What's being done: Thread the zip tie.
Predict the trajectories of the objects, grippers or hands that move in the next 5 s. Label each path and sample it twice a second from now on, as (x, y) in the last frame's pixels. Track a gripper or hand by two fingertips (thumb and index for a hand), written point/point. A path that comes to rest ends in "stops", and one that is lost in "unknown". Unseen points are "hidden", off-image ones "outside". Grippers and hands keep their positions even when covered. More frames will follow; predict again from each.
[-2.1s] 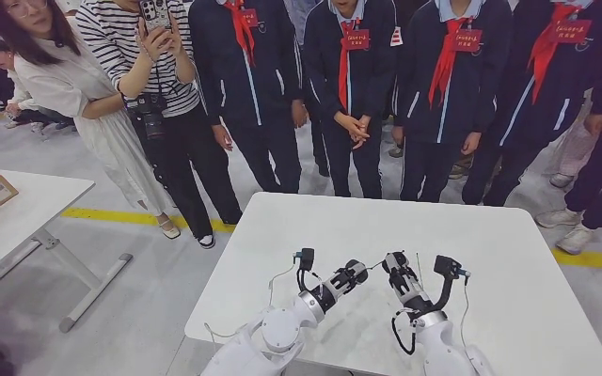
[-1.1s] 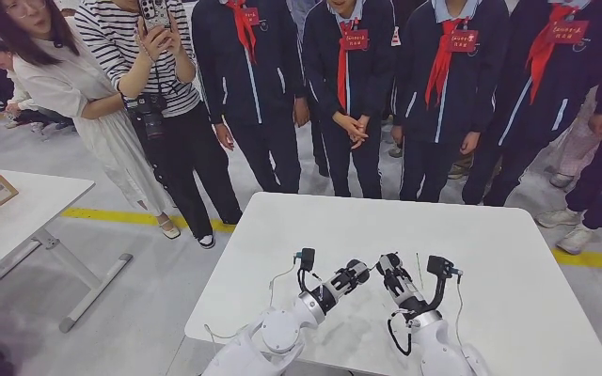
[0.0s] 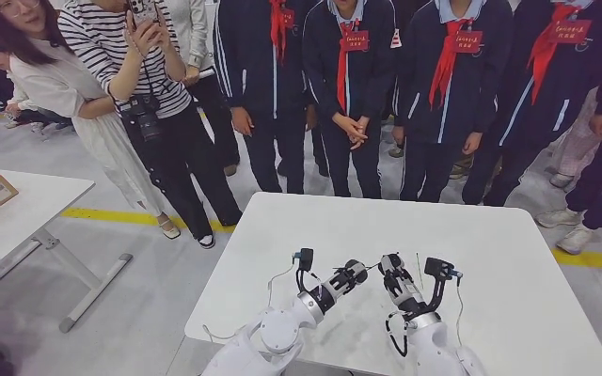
black zip tie: (371, 267) (370, 268) (370, 268) (370, 267) (370, 267) (370, 266) (370, 264) (370, 263) (371, 261) (370, 255) (370, 253)
robot's left gripper: (364, 263)/(364, 262) (365, 262)/(365, 262) (365, 262)/(365, 262) (364, 262)/(364, 262) (364, 262)/(365, 261) (356, 267)/(363, 254) (361, 260)/(361, 259) (362, 259)/(362, 258) (357, 253)/(357, 253) stops
robot's right gripper: (383, 255)/(383, 256) (378, 257)/(378, 257) (373, 255)/(388, 260) (382, 255)/(383, 255) (381, 255)/(381, 256) (385, 256)/(385, 256) (385, 257)/(385, 257) (385, 256)/(403, 262) (380, 262)/(413, 268) (381, 267)/(421, 266) (370, 270)/(415, 262)

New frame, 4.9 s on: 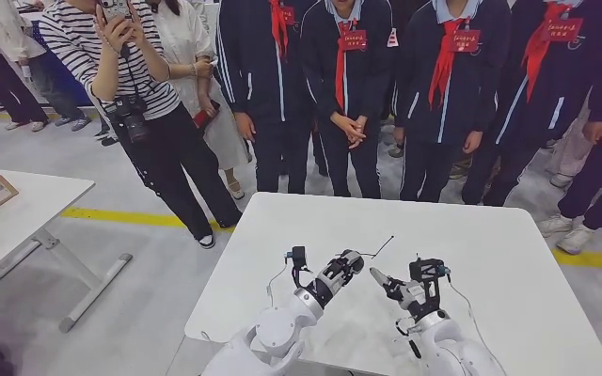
black zip tie: (370, 253) (370, 254) (371, 254) (372, 255) (372, 256) (372, 257) (370, 258) (368, 258) (364, 257) (361, 255) (357, 254)
robot's right gripper: (370, 270)/(415, 262) (365, 270)/(410, 259) (364, 268)/(407, 259) (370, 262)/(386, 258) (371, 261)/(380, 259) (369, 262)/(380, 258) (374, 260)/(375, 259) (374, 262)/(374, 262) (373, 265)/(373, 265) stops

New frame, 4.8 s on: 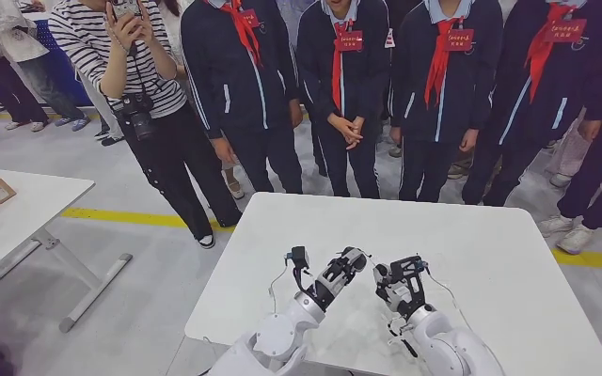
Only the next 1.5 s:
black zip tie: (358, 255) (354, 253) (350, 252) (346, 251)
robot's left gripper: (360, 247)/(360, 247) (355, 246)/(355, 246) (345, 248)/(345, 248) (339, 243)/(339, 243)
robot's right gripper: (373, 269)/(373, 269) (370, 267)/(379, 264) (409, 262)/(440, 261) (441, 253)/(461, 261)

